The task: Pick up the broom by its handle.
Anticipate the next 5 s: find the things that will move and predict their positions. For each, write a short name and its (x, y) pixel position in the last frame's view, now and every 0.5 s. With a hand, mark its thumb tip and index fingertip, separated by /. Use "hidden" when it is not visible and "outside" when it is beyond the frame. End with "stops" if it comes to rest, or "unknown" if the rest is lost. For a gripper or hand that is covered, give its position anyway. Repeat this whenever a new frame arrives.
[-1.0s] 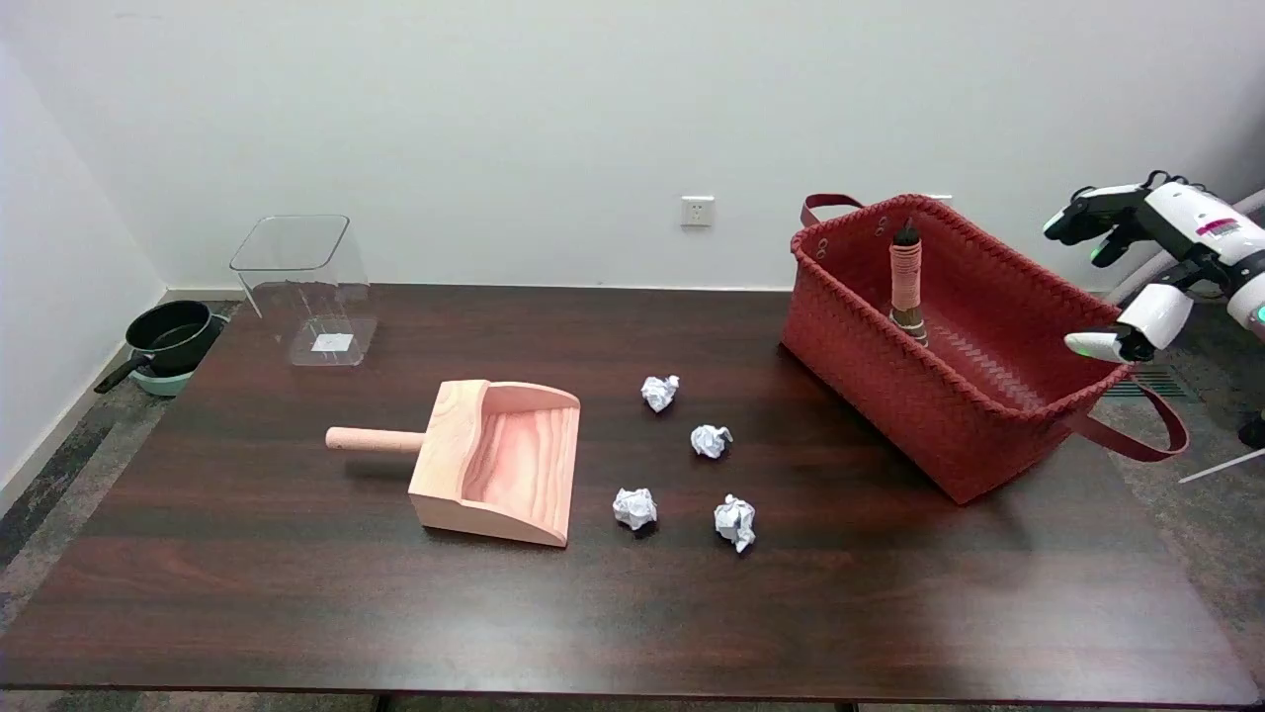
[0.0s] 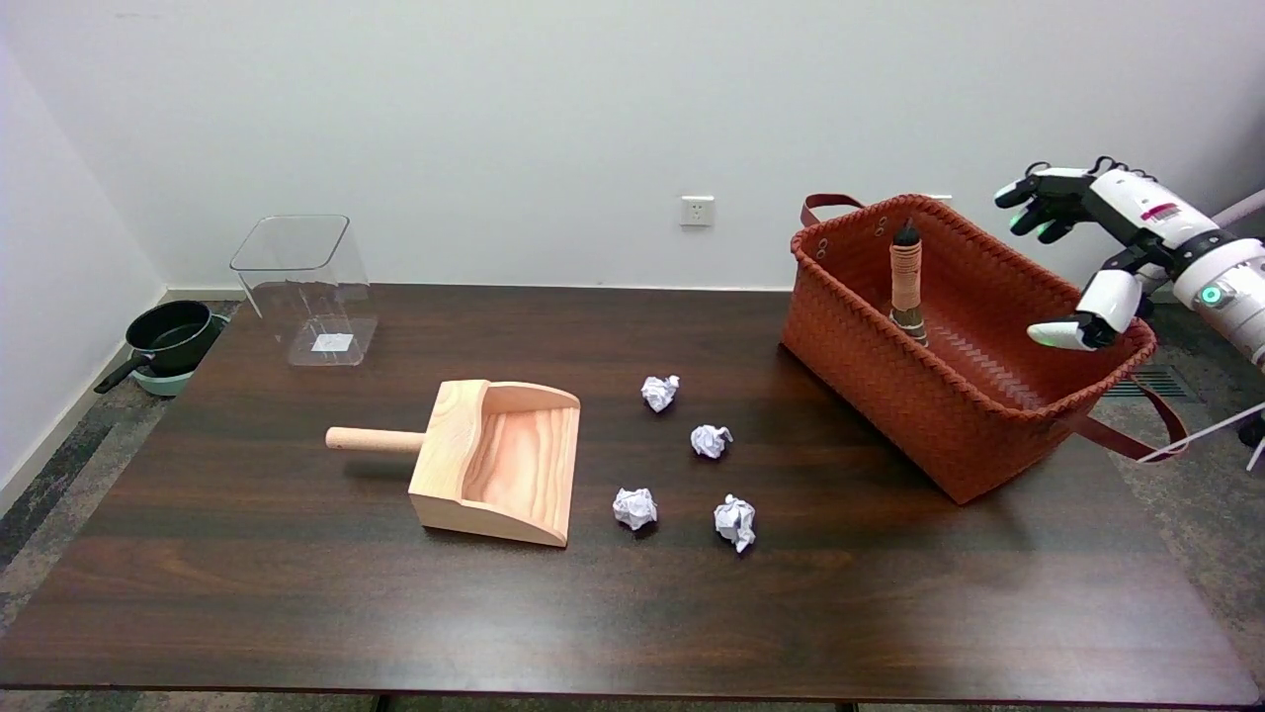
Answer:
small straw broom: (909, 336) (909, 336) (909, 336) (909, 336) (909, 336) (907, 336) (909, 336) (916, 331) (923, 303) (955, 229) (968, 136)
white and black five-fingered robot hand: (1030, 332)/(996, 200) (978, 332)/(957, 154) (919, 322)/(901, 150) (897, 318)/(887, 164) (864, 312)/(864, 176) (832, 303)/(848, 180) (838, 253)/(866, 225) (856, 233)/(876, 227) (868, 204)/(885, 200) (893, 119)/(913, 115) (933, 6)/(957, 2)

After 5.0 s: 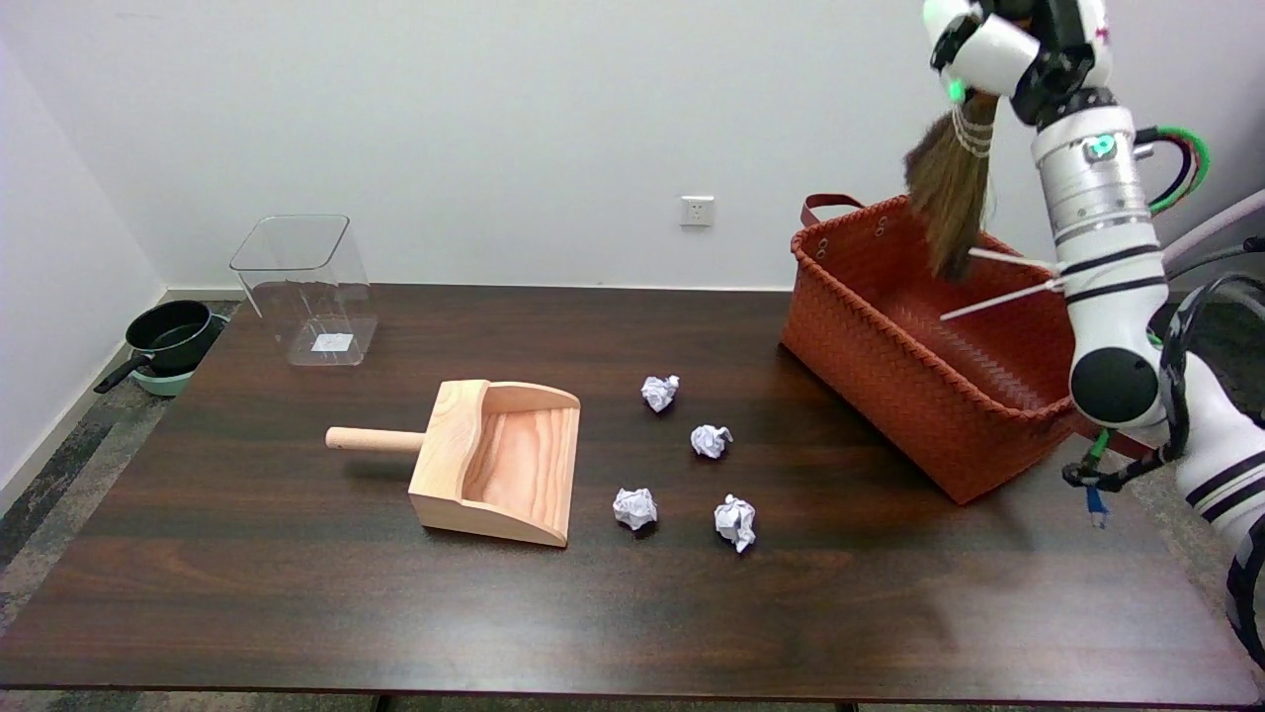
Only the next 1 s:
small straw broom: (968, 136) (908, 135) (848, 134)
white and black five-fingered robot hand: (933, 6)/(957, 2) (899, 3)/(925, 3) (866, 0)/(893, 4)

